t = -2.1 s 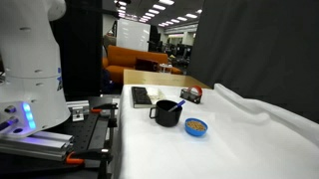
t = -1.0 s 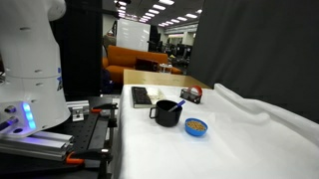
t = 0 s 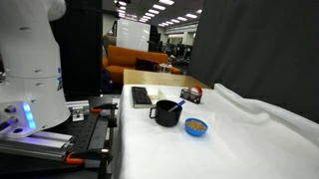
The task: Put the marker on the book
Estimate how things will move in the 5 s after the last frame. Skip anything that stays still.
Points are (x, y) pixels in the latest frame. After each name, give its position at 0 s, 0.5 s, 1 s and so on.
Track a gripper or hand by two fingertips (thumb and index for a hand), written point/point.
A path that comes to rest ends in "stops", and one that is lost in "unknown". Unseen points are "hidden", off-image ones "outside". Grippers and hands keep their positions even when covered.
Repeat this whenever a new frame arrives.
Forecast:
human hand: outside outside outside outside outside outside (73, 42)/(84, 50) (76, 41)/(87, 49) (80, 40)/(91, 47) (80, 42)/(91, 48) (84, 54)/(94, 61)
gripper: outside outside outside outside outside outside outside outside (188, 8)/(179, 12) (191, 6)/(182, 10) (191, 21)/(183, 23)

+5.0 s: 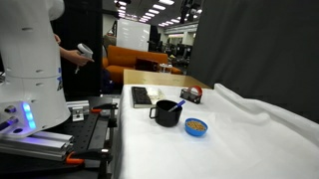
human hand: (84, 54)/(94, 61) (79, 54)/(90, 61) (78, 51)/(89, 57) (78, 48)/(89, 54) (76, 46)/(88, 53) (75, 44)/(87, 51) (75, 46)/(87, 53) (77, 51)/(87, 58) (75, 51)/(85, 57) (73, 48)/(85, 54) (76, 53)/(87, 60)
gripper: (191, 21)/(183, 23) (189, 40)/(181, 40) (188, 41)/(181, 41) (186, 46)/(179, 46) (179, 61)/(173, 59) (178, 64)/(172, 62) (177, 65)/(171, 63) (173, 73)/(167, 71) (172, 80)/(165, 77) (173, 80)/(166, 77) (175, 81)/(168, 78)

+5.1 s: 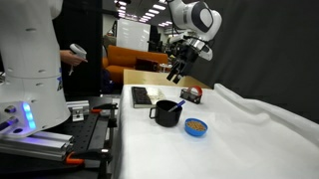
human hand: (76, 54)/(87, 61) (76, 50)/(88, 57) (77, 47)/(88, 52) (78, 44)/(90, 48) (77, 46)/(89, 49) (72, 45)/(84, 50) (72, 46)/(84, 51) (71, 48)/(83, 53) (70, 50)/(82, 56) (70, 52)/(82, 58) (71, 53)/(83, 59)
gripper: (175, 83)/(169, 80) (174, 93)/(168, 90) (175, 94)/(168, 90) (177, 94)/(170, 90) (185, 94)/(178, 90) (187, 95)/(180, 90) (187, 95)/(179, 91) (188, 96)/(180, 92) (185, 101)/(178, 96) stops

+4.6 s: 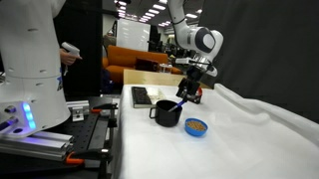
gray marker with blue cap: (174, 108) (174, 108) (174, 108) (174, 108) (174, 108) (174, 108) (174, 108) (173, 108) (174, 107) (179, 102) (183, 93)
human hand: (70, 52)/(82, 58) (71, 53)/(83, 59) (75, 54)/(86, 60) (72, 55)/(84, 61) (72, 54)/(84, 61) (71, 54)/(82, 60) (71, 54)/(81, 59) (72, 53)/(82, 58) (74, 49)/(84, 54) (78, 40)/(88, 44) (81, 32)/(92, 37)
gripper: (185, 102)/(178, 97) (184, 103)/(177, 98) (186, 102)/(179, 97) (185, 103)/(179, 99) (186, 104)/(179, 100) (186, 104)/(179, 100) (183, 105)/(180, 103) (182, 105)/(181, 104) (183, 105)/(181, 104) (190, 97)/(188, 96) (195, 84)/(194, 84)

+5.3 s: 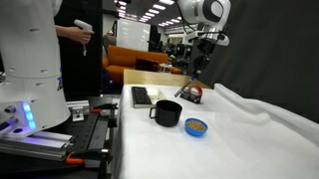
gray marker with blue cap: (185, 86) (182, 81) (173, 82) (162, 86) (159, 90) (158, 90) (156, 89) (154, 87) (153, 85) stops
human hand: (83, 29)/(94, 32) (84, 27)/(94, 30) (77, 27)/(87, 30) (74, 28)/(83, 31) (73, 31)/(82, 34) (73, 31)/(83, 34) (74, 31)/(83, 34) (74, 31)/(83, 34) (75, 31)/(84, 35) (78, 32)/(87, 36) (81, 34)/(90, 38)
gripper: (196, 78)/(195, 77) (193, 72)/(192, 71) (182, 73)/(180, 73) (171, 78)/(169, 77) (169, 81)/(167, 81) (168, 82)/(166, 82) (168, 82)/(166, 82) (163, 79)/(161, 79) (160, 77)/(158, 77) (160, 77)/(158, 77) (159, 73)/(157, 73)

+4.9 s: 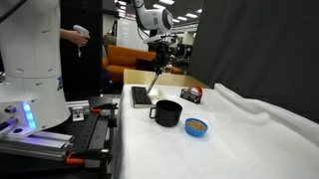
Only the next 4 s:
gray marker with blue cap: (153, 83) (153, 83) (154, 84) (153, 87) (152, 88) (153, 94) stops
human hand: (81, 33)/(90, 37) (81, 36)/(89, 40) (81, 38)/(89, 43) (79, 38)/(87, 42) (76, 40)/(85, 45) (77, 41)/(87, 46) (76, 41)/(87, 46) (69, 39)/(78, 43) (63, 36)/(70, 40)
gripper: (160, 74)/(158, 74) (157, 72)/(155, 72) (158, 75)/(156, 76) (157, 79)/(155, 79) (156, 80)/(154, 80) (156, 81)/(153, 82) stops

